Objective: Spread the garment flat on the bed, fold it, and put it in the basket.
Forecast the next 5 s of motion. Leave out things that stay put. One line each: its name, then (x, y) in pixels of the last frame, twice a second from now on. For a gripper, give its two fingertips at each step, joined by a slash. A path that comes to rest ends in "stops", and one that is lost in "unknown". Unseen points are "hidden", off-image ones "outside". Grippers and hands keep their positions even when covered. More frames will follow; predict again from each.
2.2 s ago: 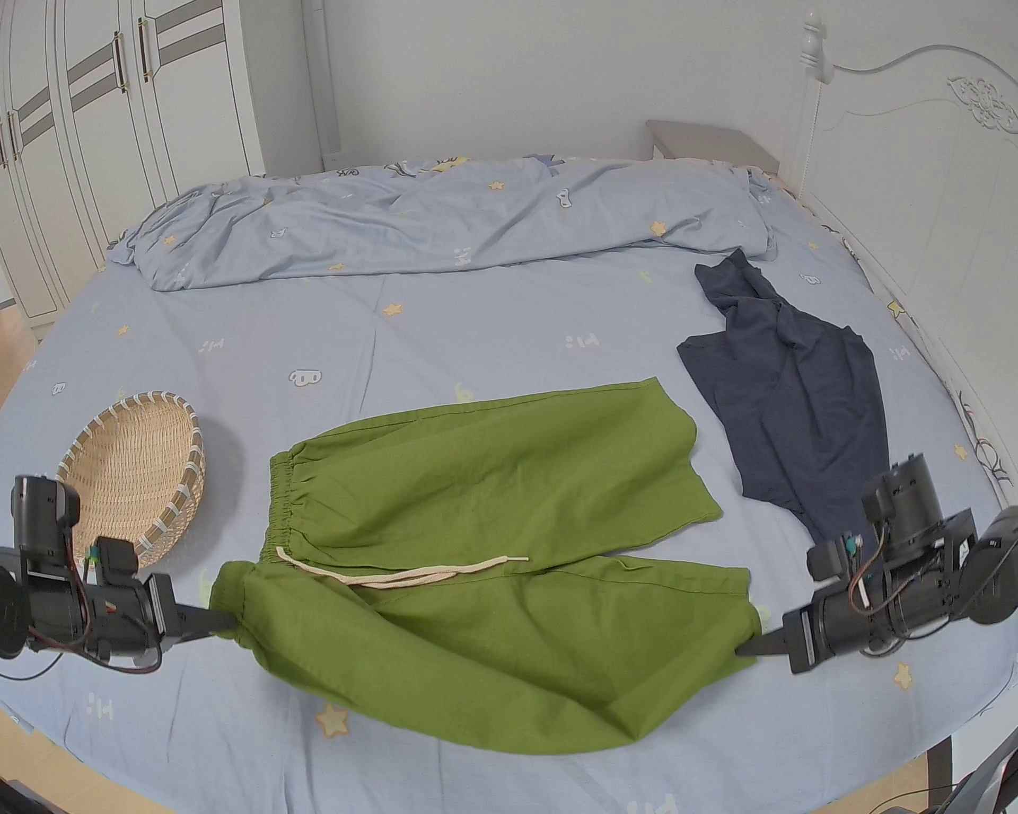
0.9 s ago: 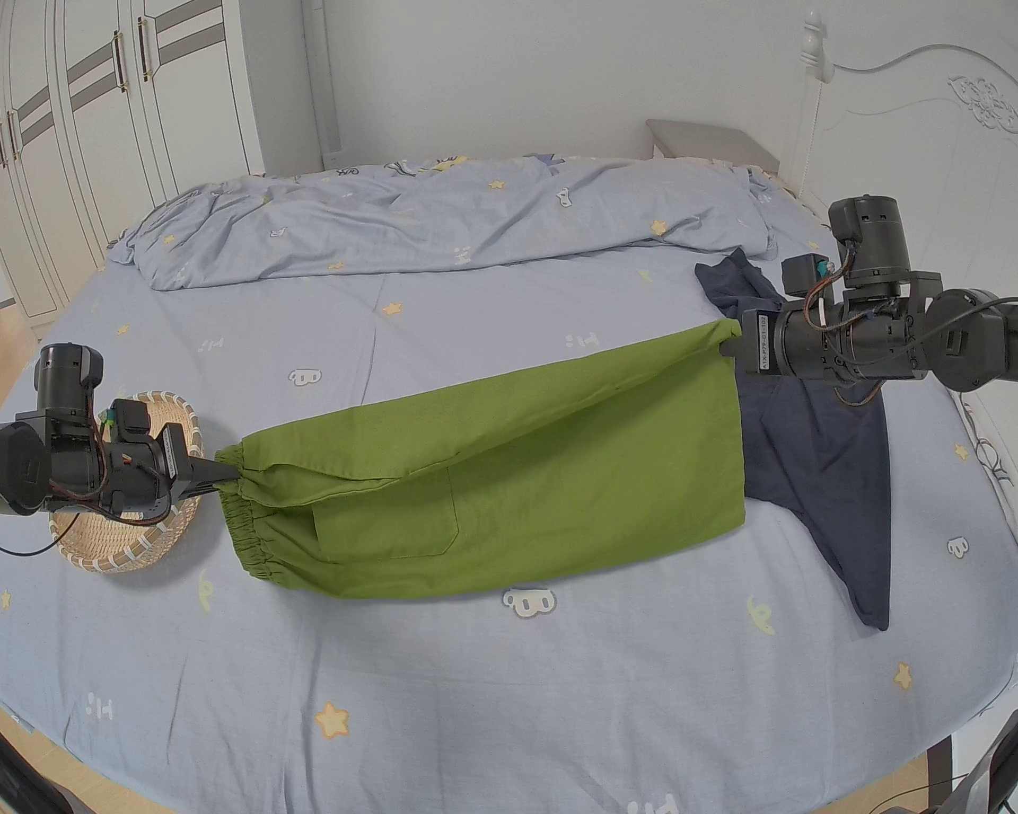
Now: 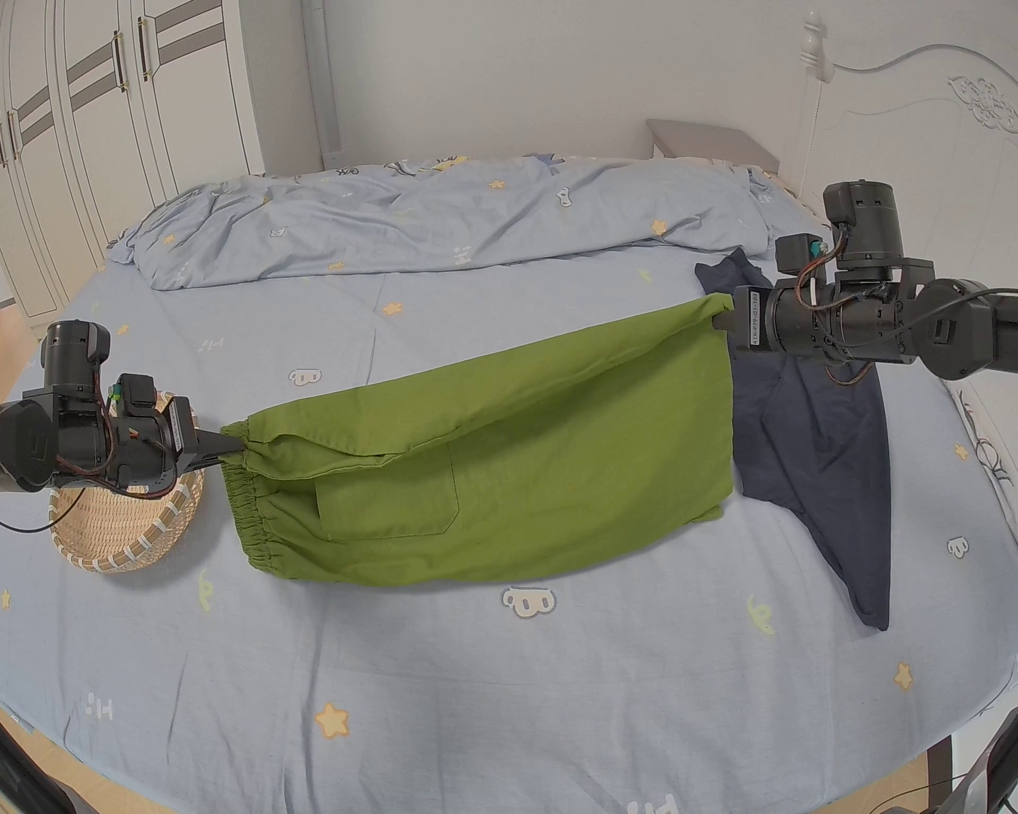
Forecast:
green shorts: (501, 458) (496, 456) (496, 460) (495, 463) (494, 468) (489, 476) (486, 482) (484, 472) stops
robot's left gripper: (236, 448)/(240, 444) (240, 445)/(244, 441) (245, 438)/(249, 434) (265, 444)/(269, 441) (266, 452)/(270, 448) (266, 452)/(271, 448) (264, 459)/(290, 440) (271, 425)/(315, 381) (268, 423)/(309, 377) (250, 417)/(291, 371) (246, 461)/(291, 422)
robot's right gripper: (716, 321)/(720, 322) (697, 324)/(701, 324) (682, 329)/(686, 329) (685, 347)/(689, 347) (684, 358)/(688, 358) (676, 375)/(679, 375) (639, 383)/(701, 382) (644, 386)/(706, 386) (606, 401)/(673, 402) (616, 446)/(683, 449) (650, 480)/(713, 485)

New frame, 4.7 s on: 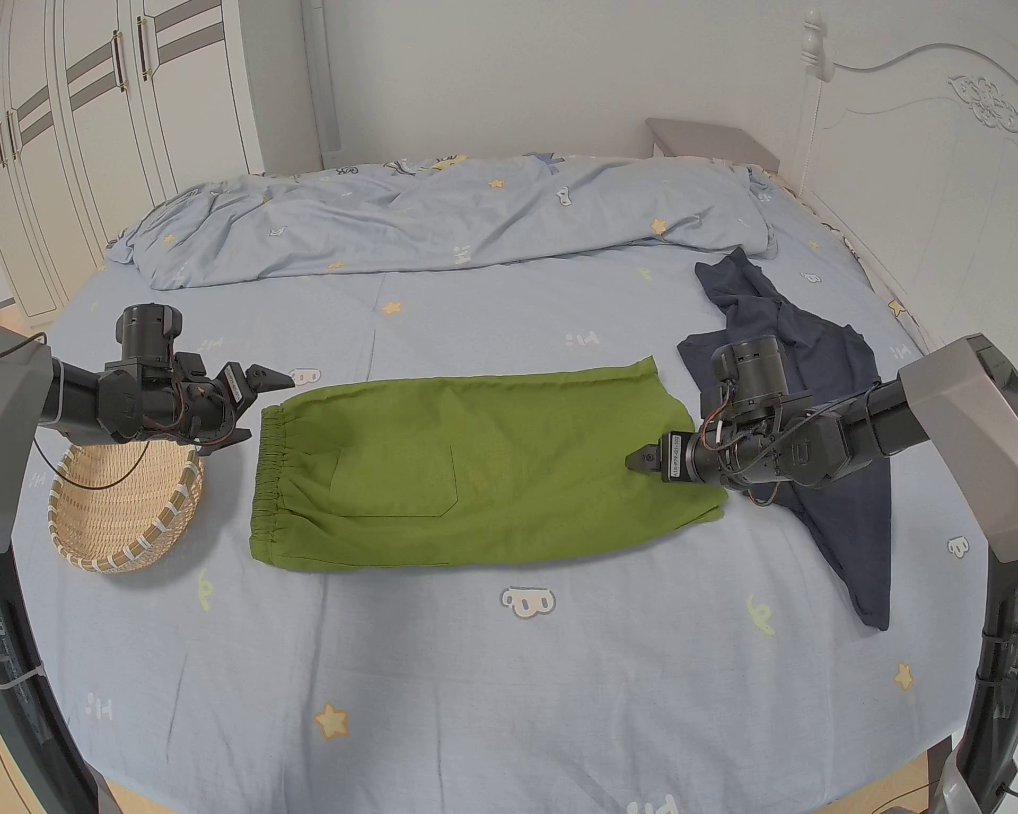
robot's left gripper: (250, 429)/(292, 384) (248, 467)/(292, 427) (265, 492)/(306, 452) (286, 510)/(320, 469) (297, 497)/(307, 484) (286, 480)/(291, 474) (274, 464)/(279, 457) stops
robot's right gripper: (629, 461)/(695, 465) (663, 479)/(726, 485) (677, 439)/(739, 452) (701, 396)/(761, 417) (704, 393)/(764, 414) (704, 394)/(764, 415) (701, 403)/(747, 435) (675, 451)/(718, 484) (666, 471)/(707, 507) (667, 471)/(704, 511) (683, 497)/(686, 500)

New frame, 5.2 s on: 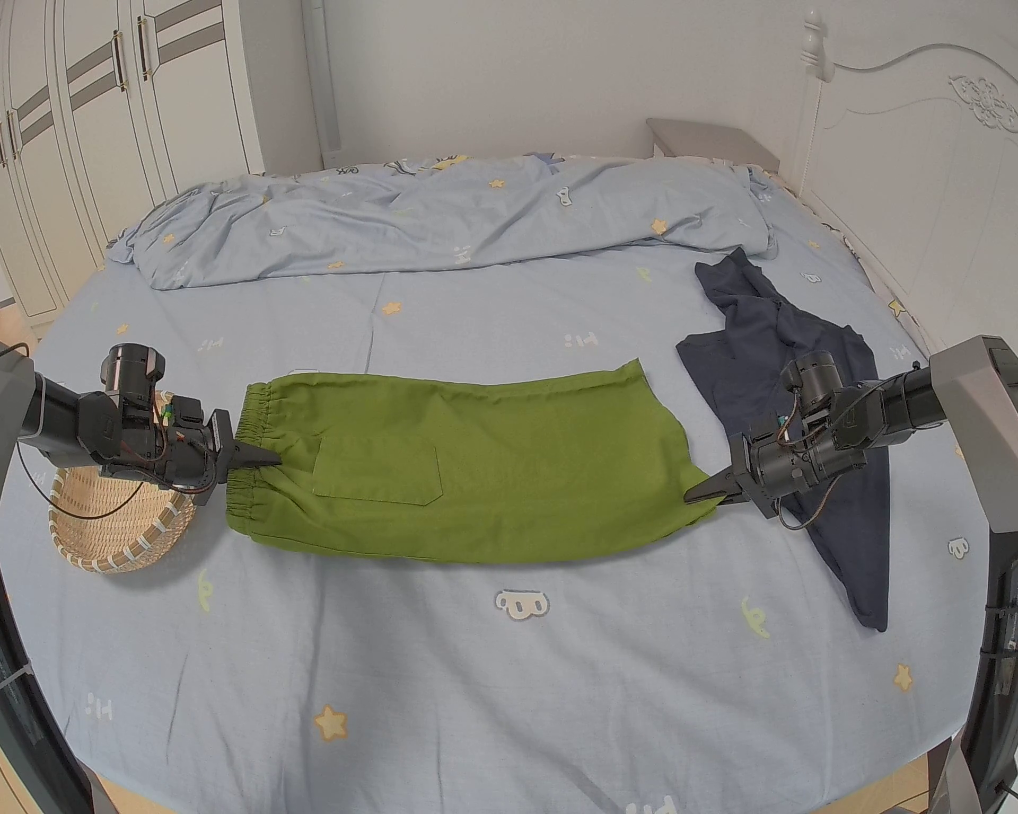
green shorts: (466, 467) (467, 515) (468, 563) (464, 614) (457, 623) (440, 623) (404, 620) (391, 617) (429, 614) (477, 619) (503, 626)
robot's left gripper: (273, 465)/(278, 458) (270, 479)/(275, 473) (250, 538)/(255, 533) (231, 610)/(236, 606) (225, 607)/(230, 603) (213, 592)/(218, 588) (156, 576)/(163, 573) (179, 560)/(187, 555) (274, 534)/(288, 531) (415, 533)/(433, 532) (521, 571)/(540, 571)
robot's right gripper: (689, 497)/(692, 500) (711, 502)/(715, 505) (726, 597)/(729, 600) (717, 688)/(721, 689) (700, 690)/(736, 695) (714, 635)/(778, 623) (728, 581)/(793, 571) stops

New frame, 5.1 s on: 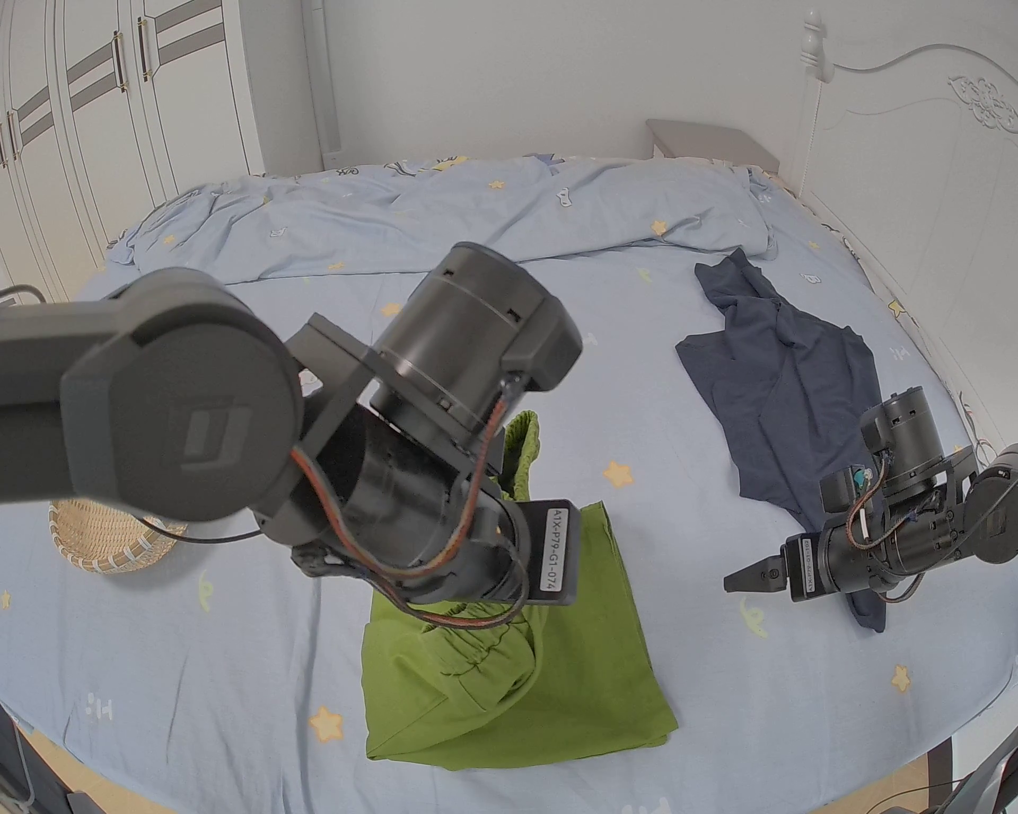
green shorts: (507, 628) (509, 633) (511, 638) (512, 641) (512, 641) (512, 641) (516, 639) (506, 636) (459, 621) (400, 592) (354, 570)
robot's left gripper: (528, 573)/(547, 573) (536, 583)/(658, 583) (518, 574)/(633, 551) (410, 592)/(483, 550) (345, 638)/(395, 616) (376, 649)/(428, 632) (429, 644)/(484, 629) (459, 638)/(466, 636) (395, 610)/(401, 606) (322, 505)/(327, 499) (344, 525)/(349, 520)

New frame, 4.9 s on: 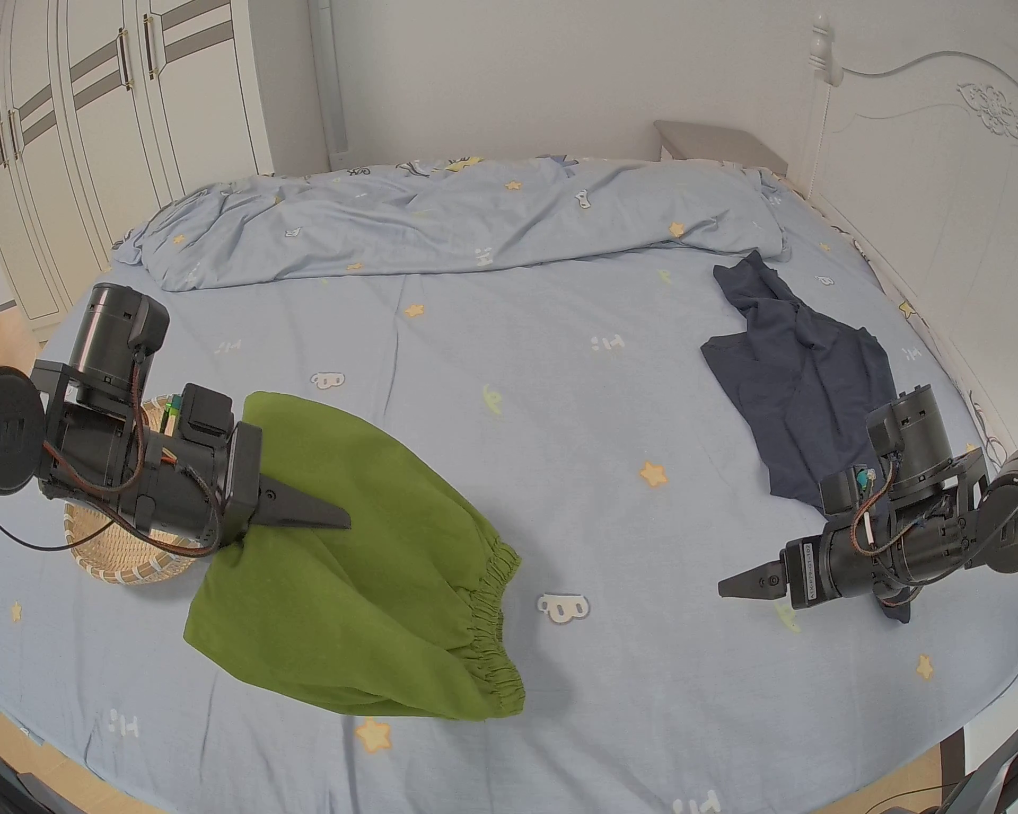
green shorts: (353, 569) (360, 572) (366, 574) (314, 484) (272, 413) (275, 442) (277, 476) stops
robot's left gripper: (341, 522)/(347, 517) (354, 537)/(360, 532) (360, 548)/(366, 547) (322, 487)/(328, 490) (225, 343)/(230, 344) (225, 405)/(229, 404) (215, 468)/(219, 465) (238, 489)/(242, 486) (234, 506)/(251, 496) (176, 484)/(231, 464) (111, 474)/(171, 462)
robot's right gripper: (723, 587)/(789, 573) (723, 587)/(789, 572) (731, 577)/(797, 565) (739, 575)/(804, 564) (736, 580)/(801, 568) (737, 577)/(803, 564) (728, 592)/(795, 574) (724, 598)/(793, 578) (724, 599)/(793, 578) (725, 598)/(794, 577) (797, 574)/(862, 539)

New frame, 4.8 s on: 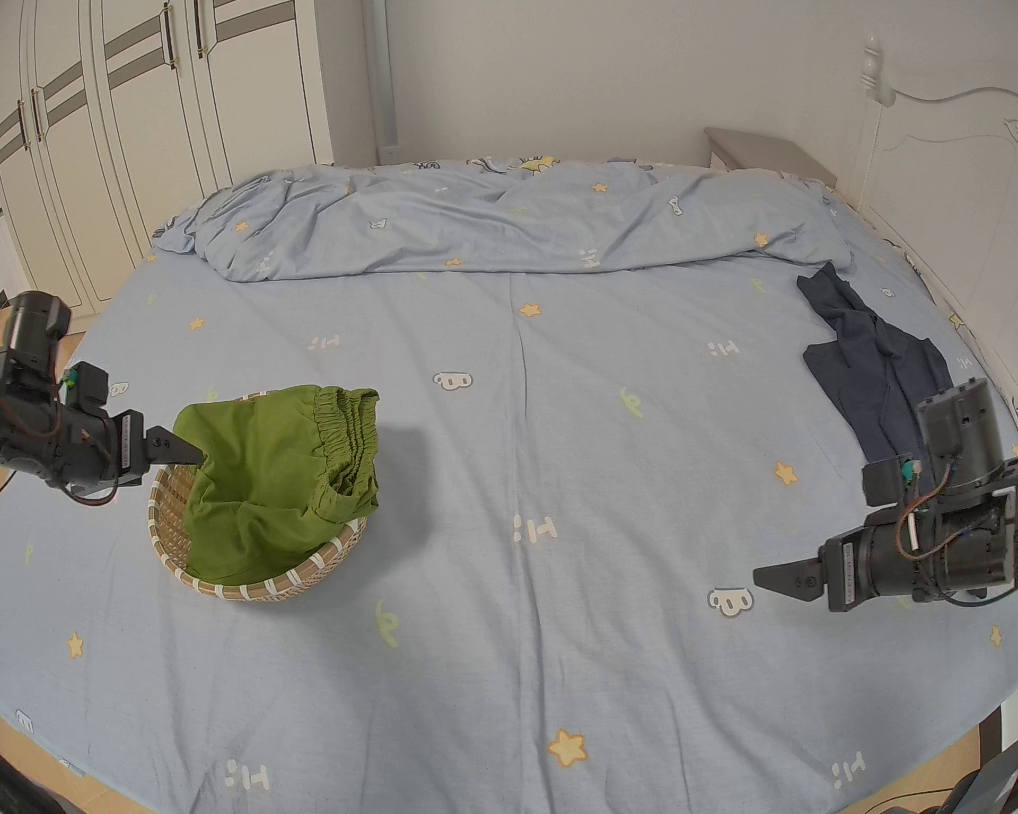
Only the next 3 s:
robot's left gripper: (142, 476)/(201, 459) (65, 525)/(121, 540) (69, 700)/(140, 762) (42, 679)/(112, 717) stops
robot's right gripper: (757, 575)/(827, 550) (866, 585)/(922, 539) (947, 685)/(995, 620) (961, 691)/outside (958, 690)/outside (929, 700)/(990, 654) (938, 688)/(995, 653)

